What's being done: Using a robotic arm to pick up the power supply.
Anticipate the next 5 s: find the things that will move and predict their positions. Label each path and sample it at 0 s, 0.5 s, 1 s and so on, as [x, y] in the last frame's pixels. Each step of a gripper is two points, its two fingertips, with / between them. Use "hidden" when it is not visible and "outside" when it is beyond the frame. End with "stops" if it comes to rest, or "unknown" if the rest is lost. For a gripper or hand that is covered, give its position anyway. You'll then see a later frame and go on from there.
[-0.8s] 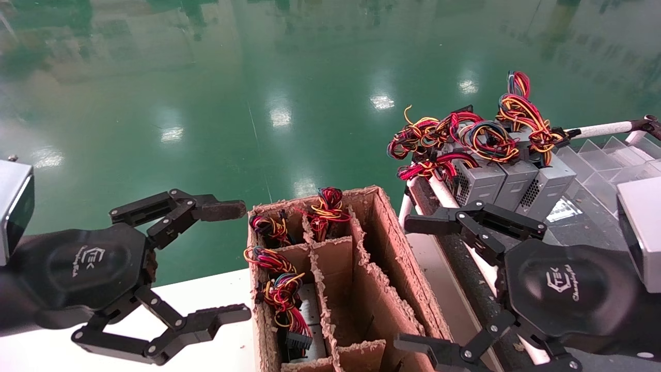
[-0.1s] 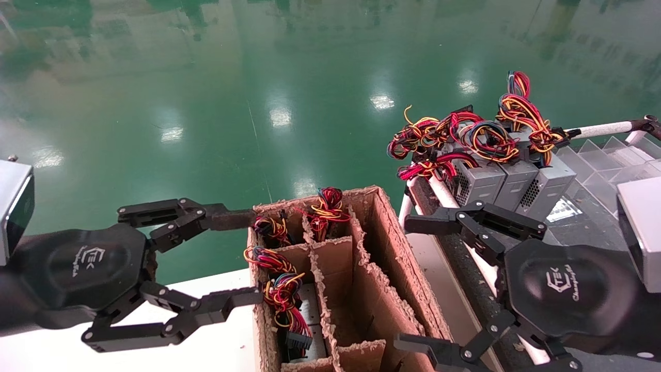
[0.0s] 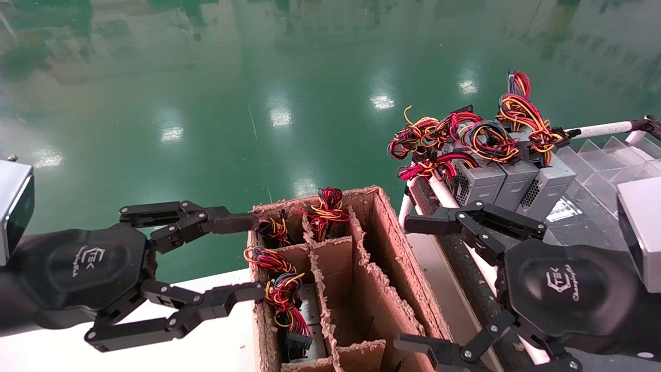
robot's left gripper: [255, 297]/[254, 215] [265, 270]/[264, 234] [267, 256]/[267, 246] [267, 258]/[267, 245] [264, 276]/[263, 230] [253, 300]/[253, 213] [246, 311]/[247, 207] stops
robot's right gripper: [398, 339]/[404, 245] [398, 339]/[404, 245] [398, 339]/[404, 245] [398, 338]/[404, 245] [377, 309]/[390, 243] [323, 316]/[340, 264] [294, 317]/[312, 270] [282, 314]/[297, 279] [280, 306]/[287, 290] [283, 298]/[285, 293] [298, 273]/[300, 269]

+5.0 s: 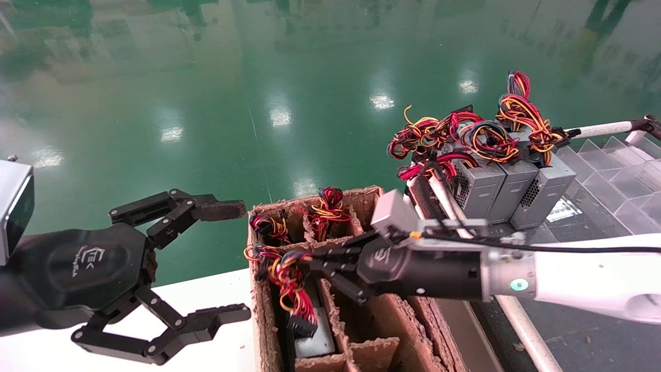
grey power supply with coloured cables: [303, 312] [319, 289] [360, 193] [466, 165] [506, 181] [545, 196] [509, 194] [494, 197] [484, 199] stops
robot's right gripper: [298, 273]/[300, 269] [331, 213]/[333, 209] [392, 112]/[394, 109] [500, 57]/[502, 53] [602, 74]/[605, 71] [590, 113]/[592, 110] [546, 123]/[548, 120] [531, 128]/[533, 125] [533, 122]/[539, 116] [524, 120]/[540, 104] [495, 150]/[515, 117]

